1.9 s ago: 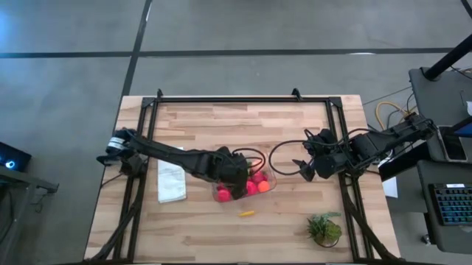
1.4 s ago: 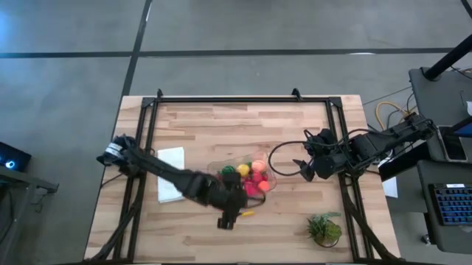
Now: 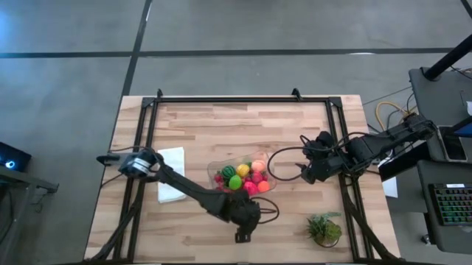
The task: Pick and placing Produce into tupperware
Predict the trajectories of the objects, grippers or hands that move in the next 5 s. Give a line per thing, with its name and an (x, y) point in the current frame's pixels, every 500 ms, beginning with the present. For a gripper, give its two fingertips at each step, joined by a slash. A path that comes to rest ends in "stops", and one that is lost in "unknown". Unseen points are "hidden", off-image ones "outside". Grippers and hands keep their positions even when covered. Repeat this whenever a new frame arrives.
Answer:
clear plastic container: (242, 177) (240, 174) (240, 174) (240, 174) (240, 174) (240, 173) (240, 171) (240, 169) (240, 168) stops
green toy lime: (235, 183) (235, 180) (235, 180) (235, 180) (234, 180) (234, 179) (233, 177) (233, 175) (233, 174) (233, 172) (232, 170)
robot's left gripper: (252, 212)/(253, 227) (250, 207)/(251, 221) (253, 214)/(253, 229) (249, 212)/(250, 226) (250, 208)/(252, 222) (248, 209)/(250, 223) (250, 206)/(251, 220) (247, 199)/(251, 212) (244, 190)/(249, 203) (255, 206)/(257, 221) (252, 211)/(253, 226)

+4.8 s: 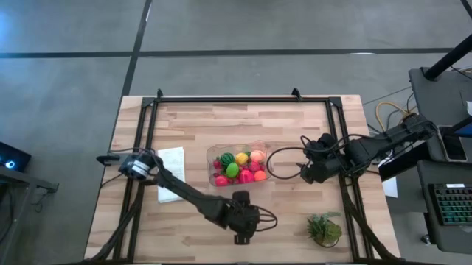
robot's left gripper: (253, 210)/(254, 225) (249, 209)/(250, 224) (246, 207)/(248, 221) (245, 207)/(248, 220) (245, 209)/(247, 217) (247, 209)/(248, 213) (250, 214)/(250, 214) (255, 198)/(255, 198) (244, 168)/(244, 168) (238, 153)/(238, 154) (236, 144)/(242, 154)
robot's right gripper: (298, 163)/(307, 148) (298, 163)/(307, 148) (299, 157)/(310, 142) (301, 155)/(311, 141) (301, 156)/(311, 141) (301, 156)/(311, 142) (301, 156)/(311, 141) (301, 153)/(310, 137) (306, 151)/(315, 134) (305, 144)/(316, 129) (305, 140)/(317, 125)

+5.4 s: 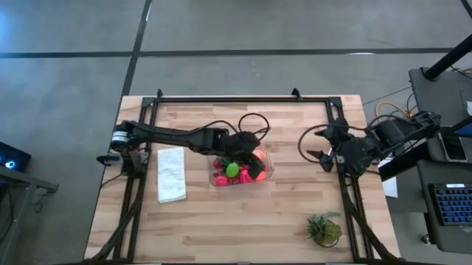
robot's left gripper: (255, 157)/(262, 165) (278, 165)/(282, 174) (269, 158)/(271, 166) (229, 150)/(224, 160) (194, 144)/(189, 154) (182, 143)/(178, 152) (188, 146)/(186, 154) stops
robot's right gripper: (307, 149)/(315, 133) (324, 165)/(323, 148) (334, 161)/(329, 148) (316, 172)/(309, 157) (318, 156)/(316, 143) (314, 161)/(313, 150) (305, 165)/(305, 156) (301, 167)/(302, 157) stops

